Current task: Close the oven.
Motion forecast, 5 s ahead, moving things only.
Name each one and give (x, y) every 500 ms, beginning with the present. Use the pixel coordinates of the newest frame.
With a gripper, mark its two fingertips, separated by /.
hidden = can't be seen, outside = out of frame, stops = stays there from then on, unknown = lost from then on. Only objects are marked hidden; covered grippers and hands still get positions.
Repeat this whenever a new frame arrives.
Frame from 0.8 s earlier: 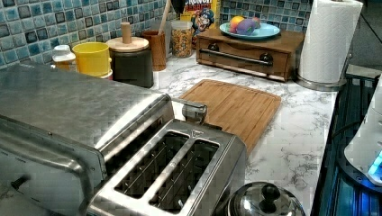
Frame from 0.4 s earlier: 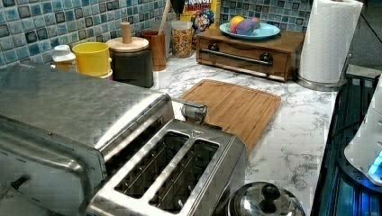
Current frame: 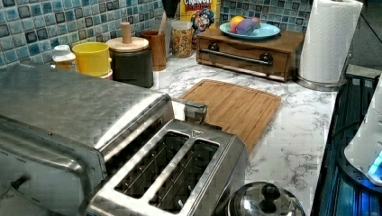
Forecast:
toaster oven door: (147, 116) (147, 116) (147, 116) (147, 116) (147, 116) (147, 116) (147, 116) (147, 116) (147, 116) (145, 112) (137, 104)
black robot gripper: (169, 19)/(174, 16) (166, 40)/(171, 35) (163, 59)/(169, 53) (163, 77)/(169, 69) (163, 95)/(168, 86) (164, 98)/(169, 90) (166, 100)/(170, 95) (167, 102)/(171, 99) (167, 103)/(171, 100) (165, 95)/(169, 92) (153, 79)/(158, 76)

